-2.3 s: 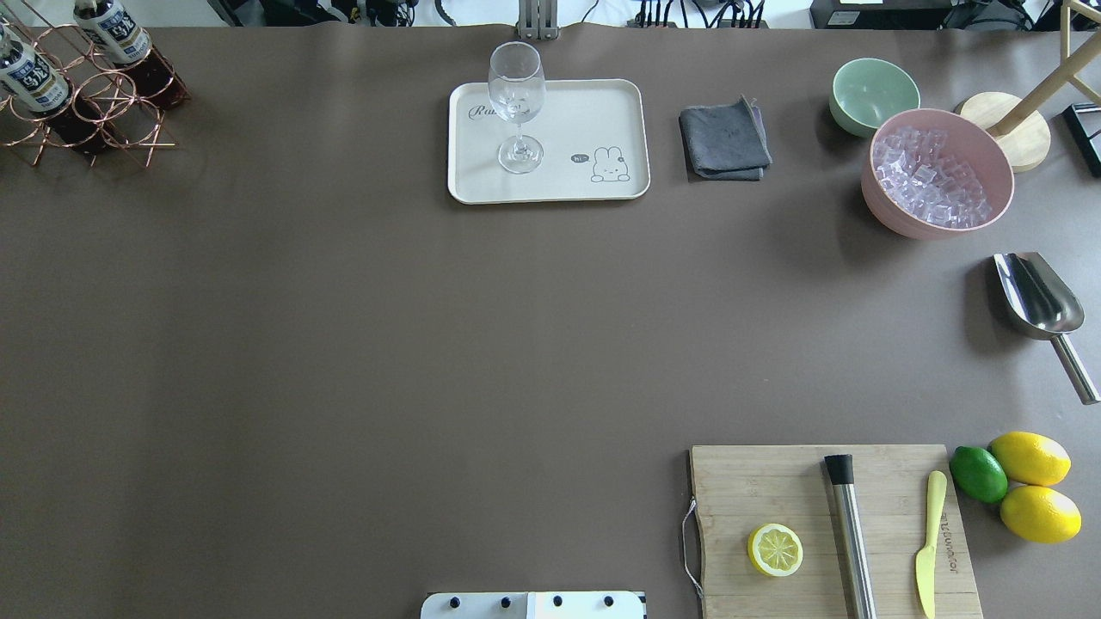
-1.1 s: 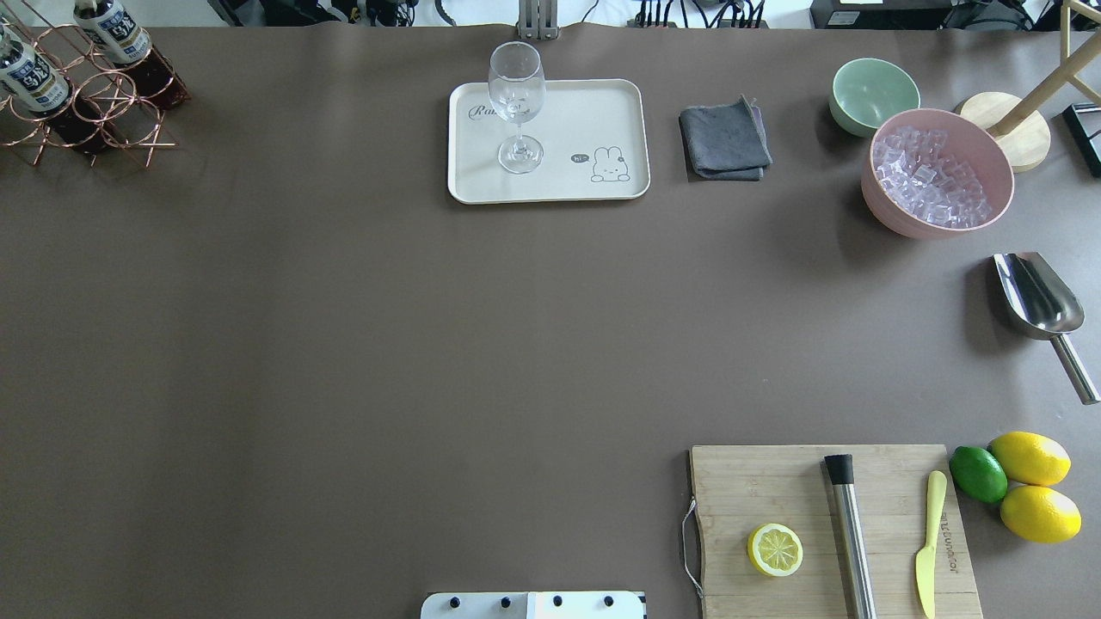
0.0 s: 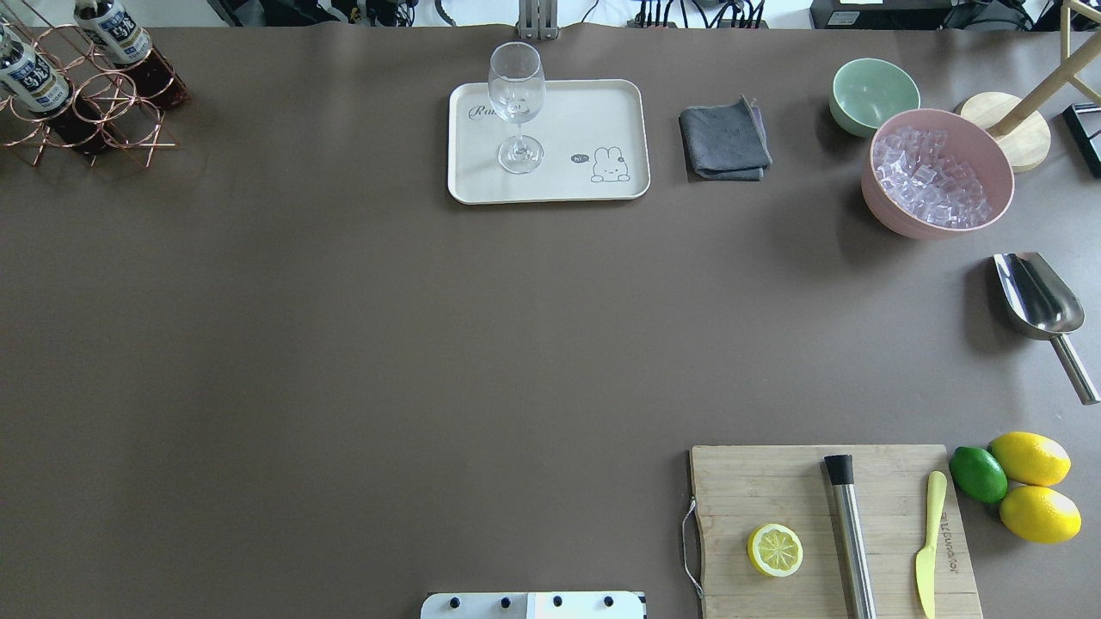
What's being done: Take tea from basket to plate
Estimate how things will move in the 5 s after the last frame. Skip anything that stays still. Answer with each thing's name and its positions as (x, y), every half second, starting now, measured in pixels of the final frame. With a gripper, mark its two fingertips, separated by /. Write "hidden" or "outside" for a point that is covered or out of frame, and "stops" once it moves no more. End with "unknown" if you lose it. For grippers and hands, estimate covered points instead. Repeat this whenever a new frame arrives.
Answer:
robot's right gripper: outside outside outside (1019, 184)/(1054, 149) (944, 163)/(969, 113) (872, 141)/(891, 80) (793, 198)/(806, 139) (715, 270)/(723, 207) (693, 279)/(698, 209) (693, 295)/(693, 223) (689, 310)/(688, 238)

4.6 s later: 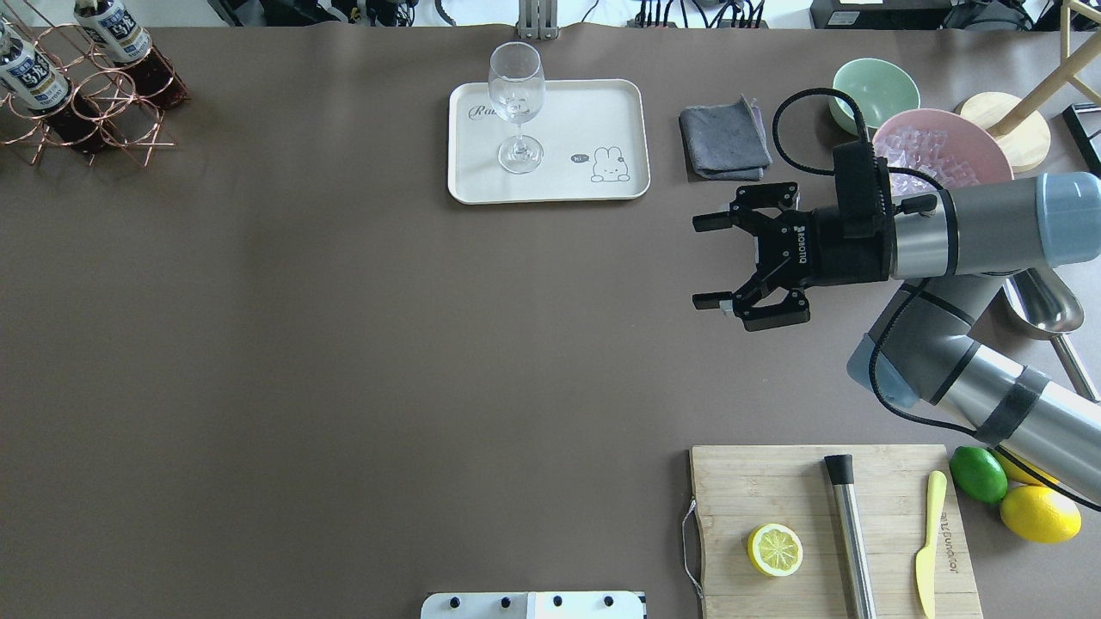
copper wire basket: (65, 89) (59, 81) (88, 104) (137, 146) (206, 192) (346, 240) (424, 262) (475, 275) (508, 303) (528, 321) (544, 323)
tea bottle with white cap: (129, 50) (120, 40) (154, 60) (212, 98) (290, 142) (431, 197) (506, 213) (555, 224) (588, 258) (608, 286) (625, 295)
tea bottle with white cap: (45, 93) (33, 84) (63, 112) (117, 162) (191, 213) (334, 258) (417, 277) (468, 292) (502, 322) (521, 342) (537, 345)
tea bottle with white cap: hidden hidden hidden hidden (126, 140) (276, 194) (354, 210) (398, 222) (432, 252) (459, 273) (485, 276)
robot's left gripper: outside outside outside outside (101, 66)/(100, 41) (301, 129)/(302, 108) (402, 152)/(404, 130) (464, 186)/(465, 163) (505, 219)/(505, 197) (533, 232)/(534, 210) (546, 259)/(548, 237)
robot's right gripper: (692, 300)/(692, 228) (692, 314)/(690, 242) (700, 321)/(696, 249) (705, 323)/(701, 252) (706, 323)/(703, 252) (709, 324)/(705, 253) (722, 328)/(718, 257) (740, 332)/(735, 260) stops

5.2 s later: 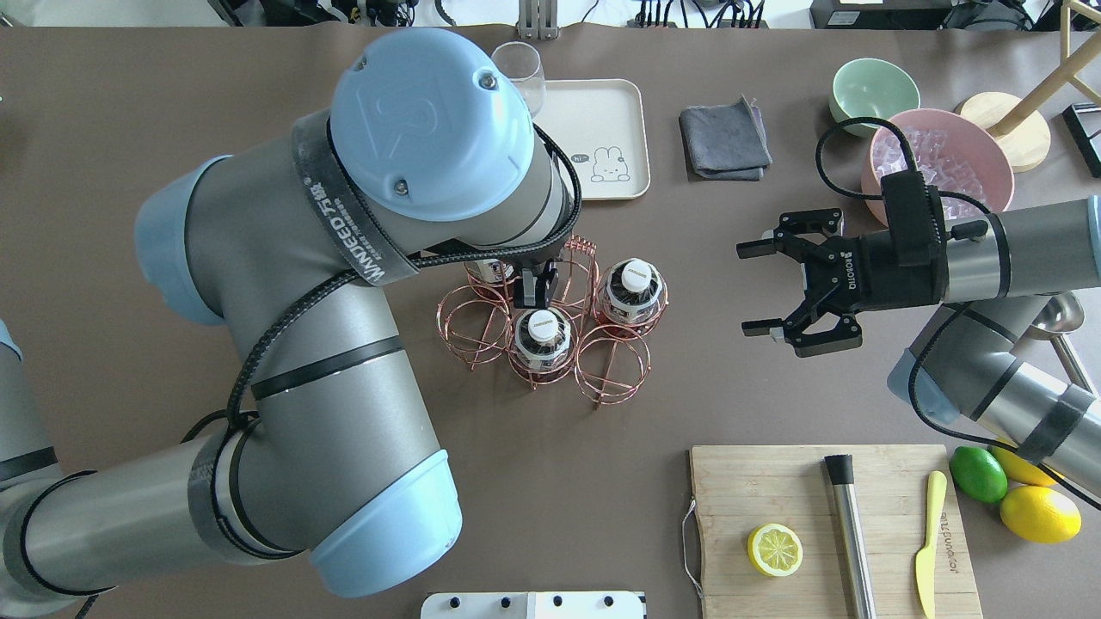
tea bottle with white cap: (631, 299) (626, 298) (624, 297) (624, 297) (625, 297) (626, 296) (628, 296) (628, 293) (630, 288) (631, 281) (640, 258)
robot's right gripper: (740, 327)/(735, 254) (736, 324)/(732, 252) (731, 320)/(727, 248) (693, 299)/(692, 228) (650, 270)/(659, 202) (619, 284)/(632, 217) (615, 290)/(628, 226) (620, 282)/(631, 230) (623, 262)/(629, 238) (623, 254)/(630, 230) (624, 225)/(631, 200)

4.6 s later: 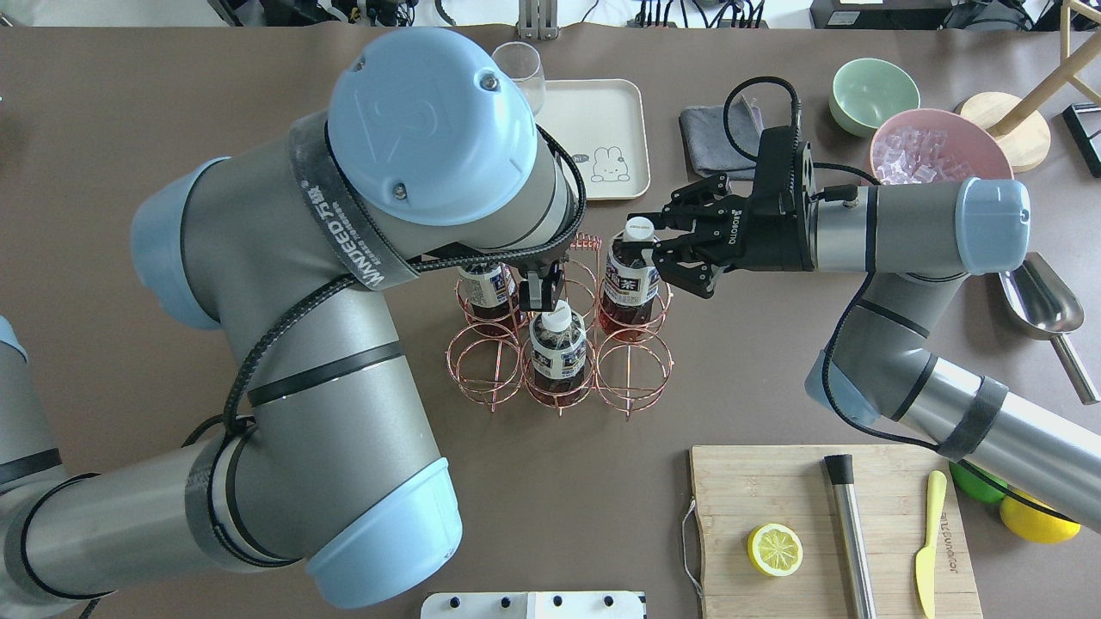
copper wire basket: (561, 335) (559, 335) (563, 333) (573, 332) (509, 304) (446, 277) (352, 236) (236, 181) (157, 137) (91, 90) (74, 96)
tea bottle with white cap: (631, 279) (644, 250) (684, 165) (691, 100) (655, 102) (618, 104) (612, 109) (612, 106) (611, 109) (609, 120) (607, 121)
tea bottle with white cap: (557, 354) (556, 354) (561, 352) (566, 352) (500, 326) (434, 299) (337, 256) (221, 199) (137, 151) (63, 97) (45, 104)
tea bottle with white cap: (490, 284) (489, 284) (491, 282) (495, 279) (438, 254) (379, 228) (280, 185) (159, 127) (76, 79) (8, 38) hidden
robot's left gripper: (558, 262)/(559, 240) (558, 262)/(559, 240) (559, 261)/(560, 239) (552, 258)/(553, 236) (498, 232)/(499, 209) (397, 192)/(399, 169) (281, 141)/(282, 118) (129, 67)/(132, 45) (22, 13)/outside outside outside
robot's right gripper: (620, 248)/(627, 224) (632, 208)/(639, 183) (681, 97)/(688, 72) (687, 32)/(699, 6) (634, 41)/(649, 17) (604, 63)/(620, 43) (599, 75)/(615, 56) (604, 65)/(621, 48) (603, 67)/(620, 51) (603, 79)/(620, 63) (592, 86)/(624, 55)

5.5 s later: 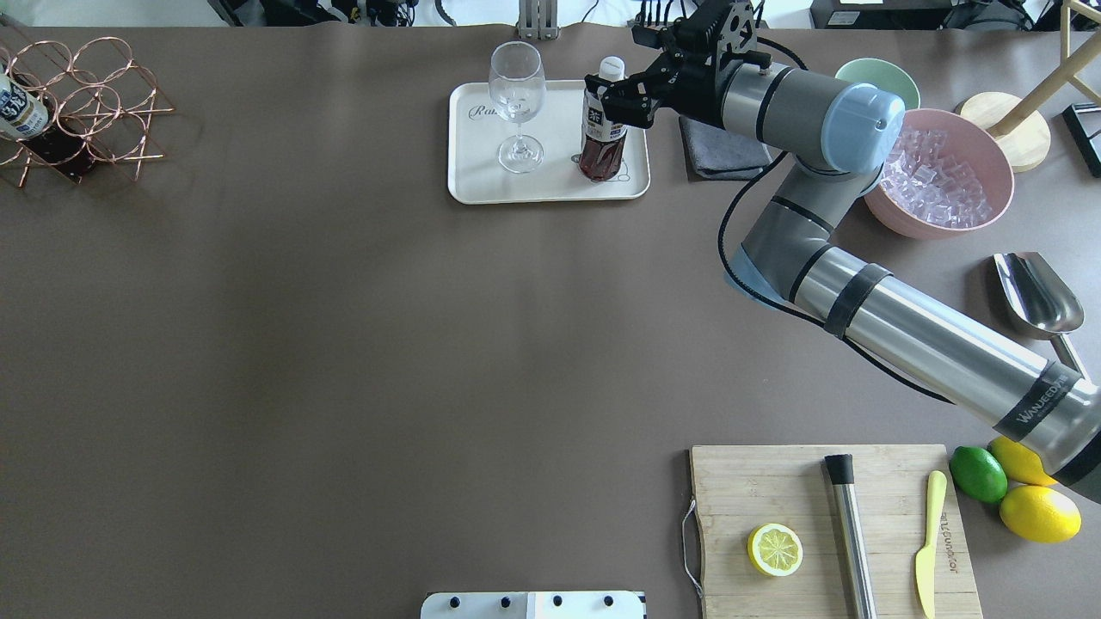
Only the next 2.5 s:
robot's right gripper: (587, 78)/(630, 33) (616, 48)/(655, 2) (692, 83)/(722, 51) (781, 156)/(822, 148) (955, 246)/(1010, 236) outside

